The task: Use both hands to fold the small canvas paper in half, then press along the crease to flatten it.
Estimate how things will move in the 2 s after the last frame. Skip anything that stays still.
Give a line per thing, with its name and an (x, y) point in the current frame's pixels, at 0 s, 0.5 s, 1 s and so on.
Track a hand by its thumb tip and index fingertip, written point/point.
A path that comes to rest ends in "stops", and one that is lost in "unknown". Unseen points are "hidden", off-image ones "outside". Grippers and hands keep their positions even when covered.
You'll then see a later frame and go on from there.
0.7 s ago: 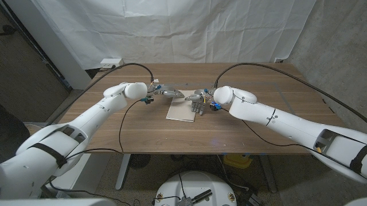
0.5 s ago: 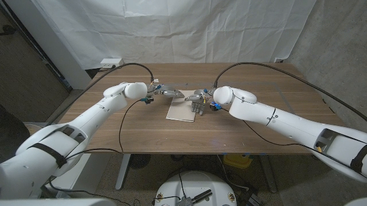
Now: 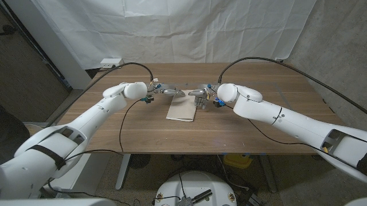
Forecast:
left robot hand: (185, 95)/(183, 92) (185, 85)/(185, 86) (184, 74)/(184, 76) (180, 62)/(178, 62) (175, 56)/(173, 53)
right robot hand: (189, 94)/(195, 106) (193, 87)/(196, 97) (198, 80)/(198, 89) (205, 74)/(202, 80) (211, 67)/(207, 71)

